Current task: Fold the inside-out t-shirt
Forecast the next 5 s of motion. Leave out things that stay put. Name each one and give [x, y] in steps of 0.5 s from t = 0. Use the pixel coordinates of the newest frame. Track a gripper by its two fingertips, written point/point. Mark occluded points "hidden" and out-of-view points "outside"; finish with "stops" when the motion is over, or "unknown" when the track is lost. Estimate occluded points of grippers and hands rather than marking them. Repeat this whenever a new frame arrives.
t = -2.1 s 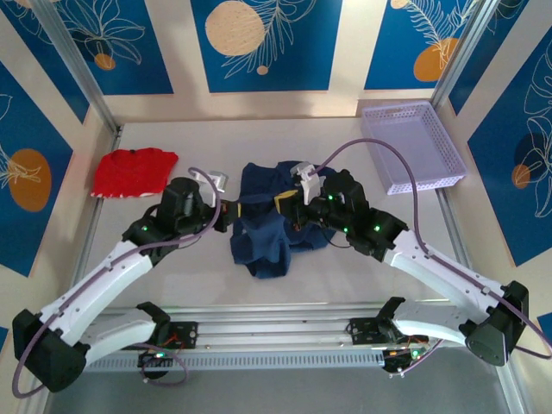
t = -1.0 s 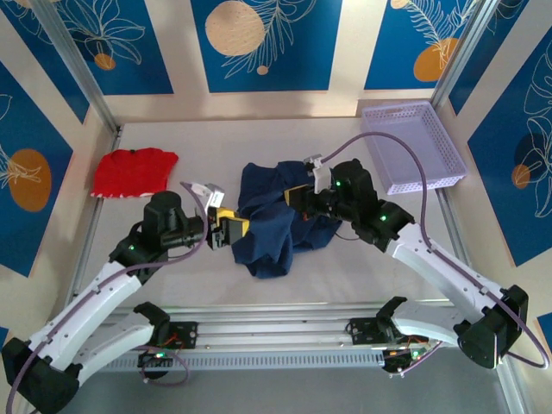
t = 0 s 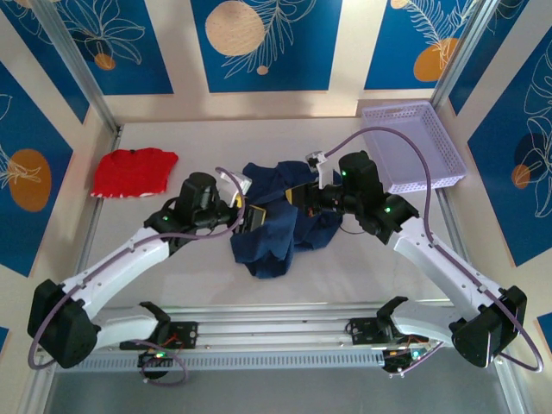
navy blue t-shirt: [281, 216] [281, 216] [281, 216] [281, 216] [281, 216] [281, 216] [281, 216] [281, 216] [280, 216] [271, 217] [269, 217]
robot's left gripper: [249, 201]/[264, 212] [265, 217]/[265, 217] [266, 231]/[266, 231] [263, 227]/[270, 234] [263, 219]/[265, 220] [253, 211]/[262, 218] [262, 214]/[269, 219] [272, 216]/[273, 216] [258, 212]/[258, 212] [196, 201]/[196, 201] [192, 200]/[192, 200]
robot's right gripper: [288, 193]/[289, 192] [291, 188]/[292, 188] [294, 188]/[295, 188] [288, 187]/[289, 187] [287, 188]/[287, 188] [288, 188]/[288, 187] [285, 189]/[286, 188] [286, 189]/[286, 189] [286, 189]/[294, 186] [299, 197]/[317, 195] [319, 206]/[335, 205]

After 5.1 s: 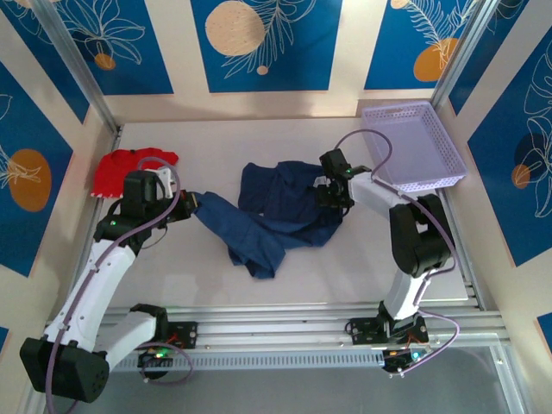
navy blue t-shirt: [269, 217] [261, 201] [252, 184] [246, 177] [246, 205] stops
robot's left gripper: [192, 200]/[192, 200] [190, 194]/[190, 194] [143, 130]/[143, 130] [135, 132]/[135, 132] [160, 191]/[160, 191] [163, 186]/[163, 186] [164, 186]/[164, 186] [164, 186]/[164, 186] [164, 186]/[164, 186] [164, 186]/[164, 186] [160, 180]/[160, 180]
robot's right gripper: [321, 202]/[338, 201] [328, 191]/[328, 191] [358, 149]/[358, 149] [350, 157]/[350, 157] [316, 218]/[330, 218] [323, 236]/[336, 236] [317, 228]/[326, 228] [316, 228]/[322, 228] [317, 226]/[320, 226] [318, 223]/[318, 223] [338, 182]/[339, 183]

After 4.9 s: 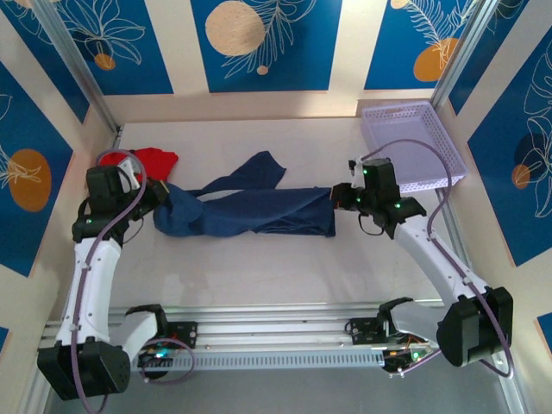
navy blue t-shirt: [246, 204] [252, 201] [257, 198] [263, 195] [252, 211] [252, 211] [251, 211] [249, 210] stops
robot's left gripper: [163, 187]/[163, 187] [49, 99]/[49, 99] [31, 47]/[31, 47] [166, 89]/[174, 87] [179, 157]/[194, 149] [219, 226]/[237, 223] [306, 241]/[316, 255] [318, 252]/[318, 252] [291, 240]/[291, 240] [292, 246]/[292, 246] [292, 246]/[292, 246]
robot's right gripper: [333, 192]/[334, 192] [429, 116]/[430, 116] [455, 92]/[456, 92] [356, 98]/[364, 98] [336, 181]/[350, 183] [344, 241]/[357, 243] [357, 237]/[358, 238] [352, 225]/[352, 225] [339, 214]/[341, 214] [327, 226]/[342, 227] [328, 233]/[341, 232]

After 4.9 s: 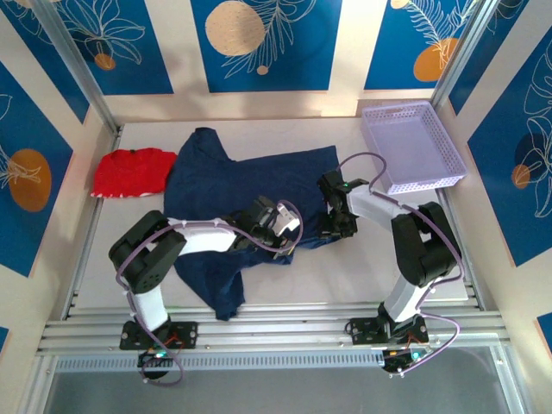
navy blue t-shirt: [247, 209] [247, 209] [247, 209] [247, 209] [248, 210] [248, 210] [248, 209] [248, 209] [257, 199] [263, 191] [263, 191]
robot's left gripper: [292, 246]/[292, 246] [292, 246]/[292, 246] [296, 246]/[296, 246] [297, 248]/[297, 248] [296, 248]/[296, 248] [296, 249]/[296, 249] [306, 246]/[311, 251] [237, 246]/[252, 251] [268, 216]/[283, 219] [271, 209]/[286, 214] [277, 252]/[285, 259]
robot's right gripper: [326, 235]/[339, 234] [339, 230]/[341, 230] [350, 213]/[351, 213] [346, 218]/[355, 219] [333, 233]/[342, 233] [332, 234]/[336, 233] [352, 217]/[352, 217] [344, 205]/[344, 206] [357, 195]/[357, 195] [361, 191]/[361, 191] [360, 191]/[360, 191]

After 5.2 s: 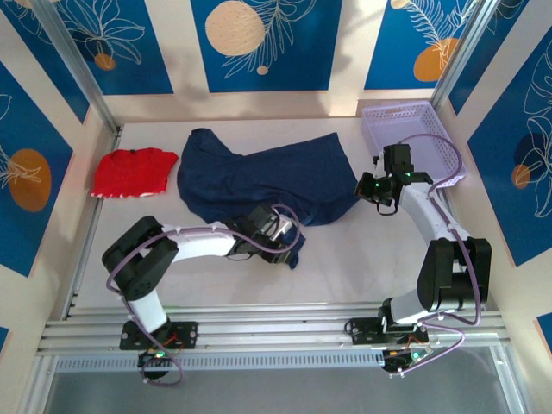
navy blue t-shirt: [263, 191] [261, 192] [260, 193] [261, 193] [262, 192] [262, 192] [262, 192] [261, 189] [258, 184] [250, 168] [254, 176]
robot's left gripper: [274, 246]/[284, 253] [253, 248]/[263, 253] [254, 259]/[266, 268] [270, 260]/[278, 266] [291, 259]/[300, 268] [289, 271]/[296, 283] [285, 269]/[292, 280] [287, 270]/[287, 270] [225, 197]/[225, 197] [64, 109]/[64, 109] [68, 12]/[68, 12]
robot's right gripper: [360, 191]/[360, 191] [362, 192]/[362, 192] [361, 194]/[361, 194] [359, 194]/[360, 194] [360, 194]/[360, 194] [359, 194]/[360, 194] [359, 194]/[360, 194] [359, 194]/[359, 194] [363, 179]/[363, 179] [430, 116]/[430, 116] [448, 96]/[449, 96]

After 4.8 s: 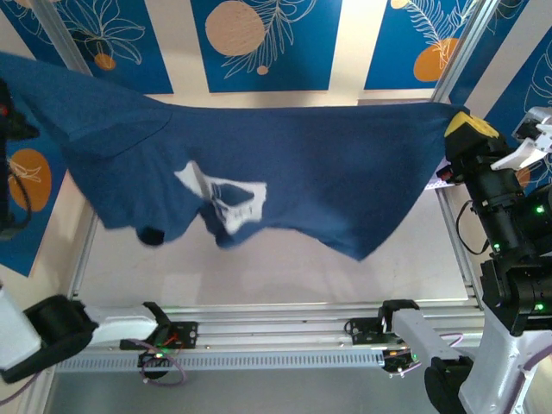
navy blue t-shirt: [246, 164] [263, 190] [259, 199] [254, 208] [260, 204] [265, 198] stops
robot's left gripper: outside [136, 41]/[136, 41] [184, 116]/[206, 118] [193, 182]/[215, 178] [220, 181]/[240, 178] [225, 163]/[247, 160] [203, 191]/[227, 188] [177, 229]/[203, 224] [174, 273]/[191, 266] [190, 284]/[206, 277] [192, 286]/[202, 282]
robot's right gripper: [461, 113]/[462, 113] [398, 86]/[399, 86] [340, 131]/[352, 134] [310, 192]/[320, 195] [339, 178]/[347, 183] [341, 195]/[352, 200] [352, 244]/[364, 250] [356, 245]/[357, 245] [369, 230]/[369, 230] stops

